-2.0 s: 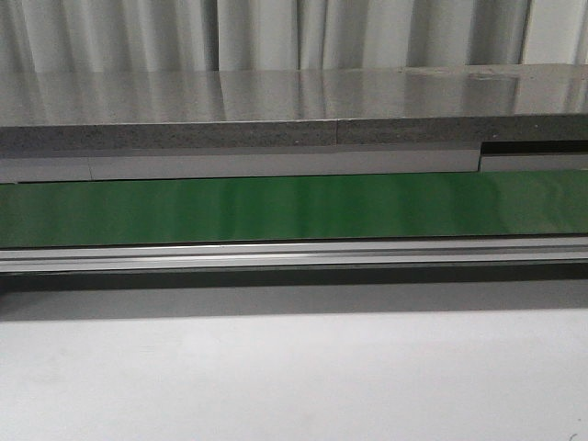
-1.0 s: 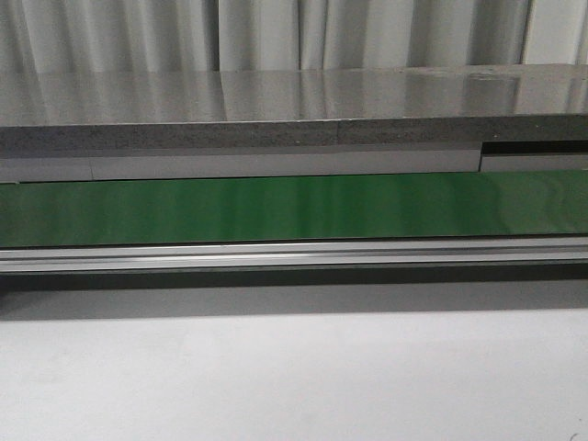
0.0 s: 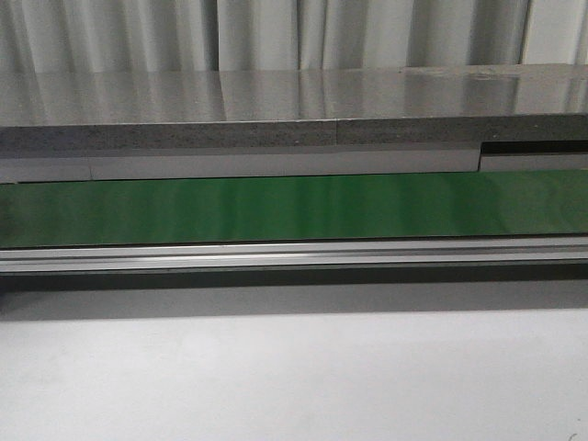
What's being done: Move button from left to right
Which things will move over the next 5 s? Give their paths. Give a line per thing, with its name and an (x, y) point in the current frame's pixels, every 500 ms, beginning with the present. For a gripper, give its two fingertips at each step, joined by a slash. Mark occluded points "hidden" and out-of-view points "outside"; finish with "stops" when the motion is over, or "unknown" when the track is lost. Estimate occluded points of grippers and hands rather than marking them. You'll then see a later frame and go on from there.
black push button with yellow cap: hidden (7, 188) (27, 200) (67, 200) (109, 200) (151, 199) (193, 198) (229, 197) (266, 196) (303, 195) (345, 194)
robot's right gripper: outside outside outside outside outside outside outside outside outside outside (517, 78)/outside

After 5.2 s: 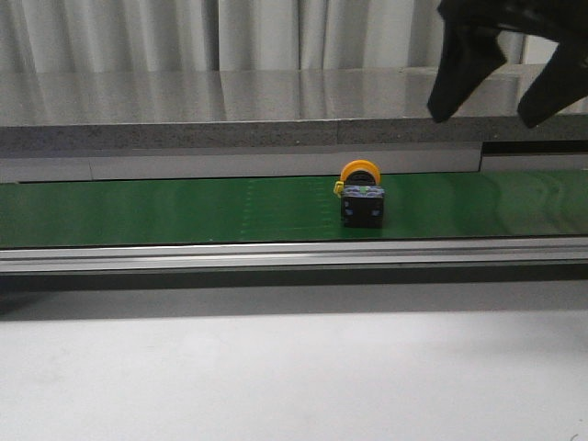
black push button with yellow cap: (361, 194) (399, 193) (422, 191) (537, 118) hidden hidden hidden hidden hidden hidden hidden
robot's right gripper: (457, 103)/(529, 112) (384, 157)/(446, 162) (401, 202)/(440, 202) (553, 119)/outside outside outside outside outside outside outside outside

